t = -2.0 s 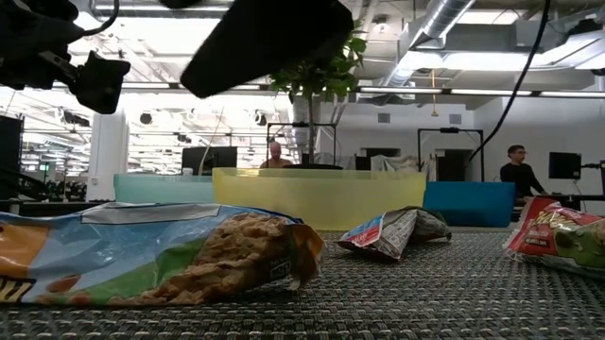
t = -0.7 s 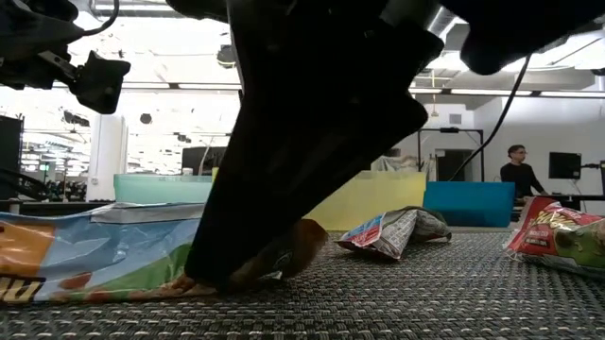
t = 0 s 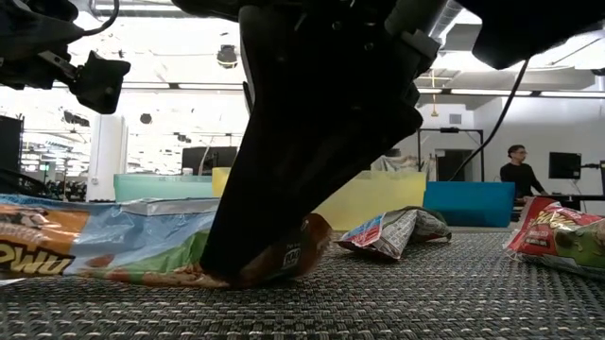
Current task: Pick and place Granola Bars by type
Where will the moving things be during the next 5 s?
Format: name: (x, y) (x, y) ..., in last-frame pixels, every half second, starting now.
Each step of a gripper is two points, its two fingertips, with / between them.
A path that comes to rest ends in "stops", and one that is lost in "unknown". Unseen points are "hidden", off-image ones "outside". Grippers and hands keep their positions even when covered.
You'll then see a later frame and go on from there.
blue and orange granola bar: (151, 241) (94, 200) (84, 106) (118, 24) hidden hidden hidden hidden hidden (482, 9) (480, 57)
robot's right gripper: (227, 268)/(229, 262) (147, 227)/(161, 232) (74, 86)/(93, 106) outside outside outside outside outside outside (501, 7)/(500, 12) (507, 88)/(507, 94)

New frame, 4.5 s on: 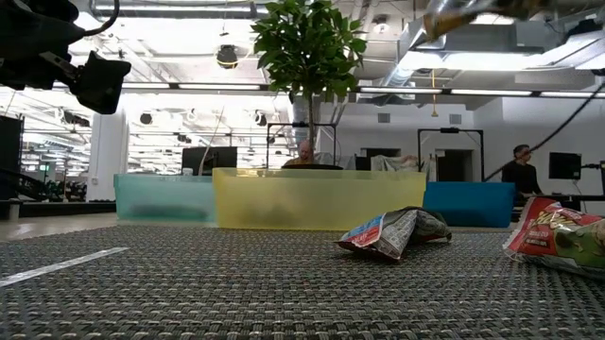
blue and orange granola bar: (482, 9) (480, 57) (478, 105) (437, 121) (378, 119) (361, 129) (379, 150) (375, 171) (352, 214) stops
robot's right gripper: (501, 7)/(500, 12) (507, 88)/(507, 94) (501, 119)/(502, 125) (448, 116)/(451, 123) (372, 106)/(376, 114) (355, 123)/(359, 129) (380, 141)/(386, 145) (365, 155)/(373, 162) (353, 148)/(373, 168) (358, 77)/(373, 105) outside

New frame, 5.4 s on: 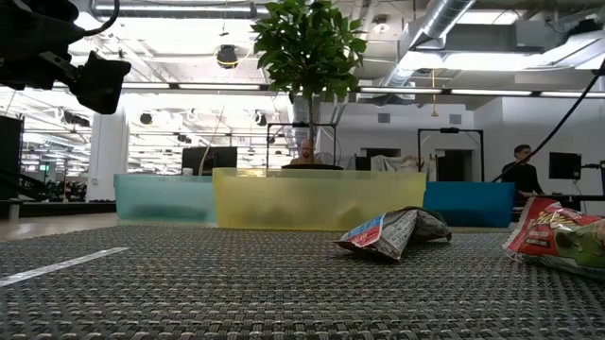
blue and red granola bar: hidden hidden hidden hidden hidden hidden (588, 178) (405, 17) (333, 5) (330, 9) (330, 12)
robot's left gripper: (126, 68)/(85, 39) (126, 68)/(85, 39) (126, 68)/(85, 39) (126, 68)/(85, 39) (126, 68)/(85, 39) (126, 68)/(85, 39) (126, 68)/(85, 39) (126, 68)/(85, 39) (126, 68)/(85, 39) (128, 60)/(87, 26) (146, 40)/outside
robot's right gripper: outside outside outside outside outside outside outside (415, 8)/(415, 8) outside outside outside

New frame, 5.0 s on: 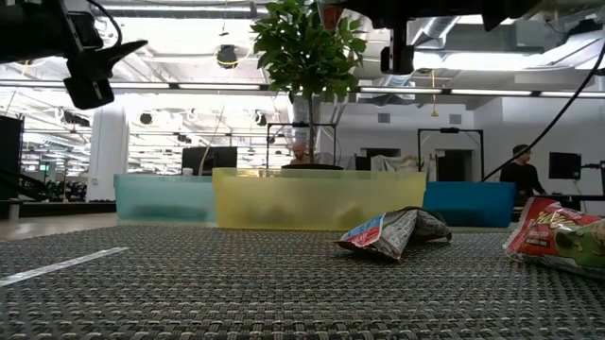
blue and red granola bar: (330, 12) (329, 14) hidden hidden hidden hidden hidden hidden hidden hidden (178, 35)
robot's left gripper: (146, 40)/outside (148, 25)/outside (151, 23)/outside (155, 28)/outside (177, 5)/outside (216, 0)/outside (224, 3)/outside outside (222, 3)/outside (214, 28)/(215, 16) (182, 41)/(185, 32)
robot's right gripper: outside (324, 1)/(324, 1) outside outside outside outside outside outside outside outside/(204, 14) outside/(205, 16)

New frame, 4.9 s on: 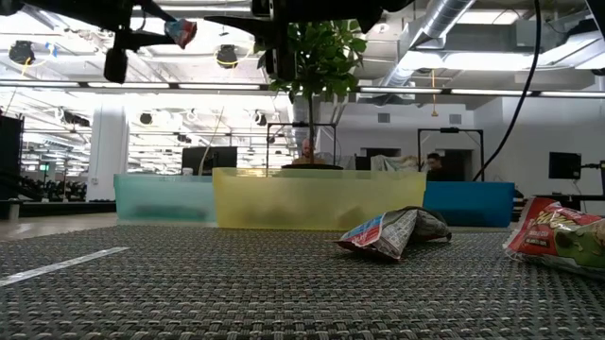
blue and red granola bar: (181, 32) (168, 45) (165, 72) (172, 90) (178, 114) (182, 130) (178, 151) (181, 195) (181, 205) stops
robot's left gripper: (189, 41)/(191, 33) (160, 49)/(163, 42) (151, 76)/(154, 69) (157, 95)/(161, 89) (160, 119)/(164, 113) (165, 140)/(169, 134) (163, 144)/(171, 132) (166, 145)/(176, 130) (168, 143)/(180, 128) (176, 91)/(188, 75) (188, 66)/(192, 47)
robot's right gripper: outside/(205, 16) outside/(206, 17) outside/(206, 16) outside/(206, 16) outside/(205, 13) outside/(204, 13) outside/(204, 12) outside/(203, 9) outside/(203, 8) outside/(225, 6) outside/(307, 34)

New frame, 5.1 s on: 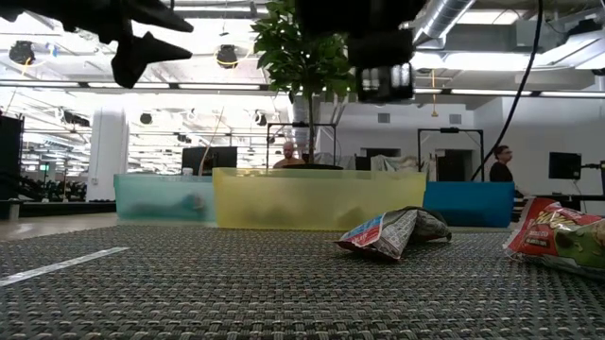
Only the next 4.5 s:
white, blue and red granola bar: (395, 232) (395, 232) (395, 232) (395, 232) (395, 232) (398, 232) (404, 228) (368, 196) (295, 135) (244, 92)
robot's left gripper: (192, 55)/(193, 34) (199, 41)/(199, 14) (205, 32)/(207, 3) (205, 33)/(208, 4) (205, 34)/(208, 4) (205, 34)/(208, 4) (205, 36)/(208, 6) (205, 36)/(208, 6) (205, 35)/(208, 6) (206, 40)/(211, 13)
robot's right gripper: outside/(364, 43) (496, 88)/(466, 114) (428, 109)/(398, 122) (443, 159)/(408, 165) (436, 192)/(404, 193) (433, 216)/(402, 214) (428, 251)/(404, 246) (406, 234)/(405, 234) (314, 145)/(314, 146) (251, 95)/(252, 96)

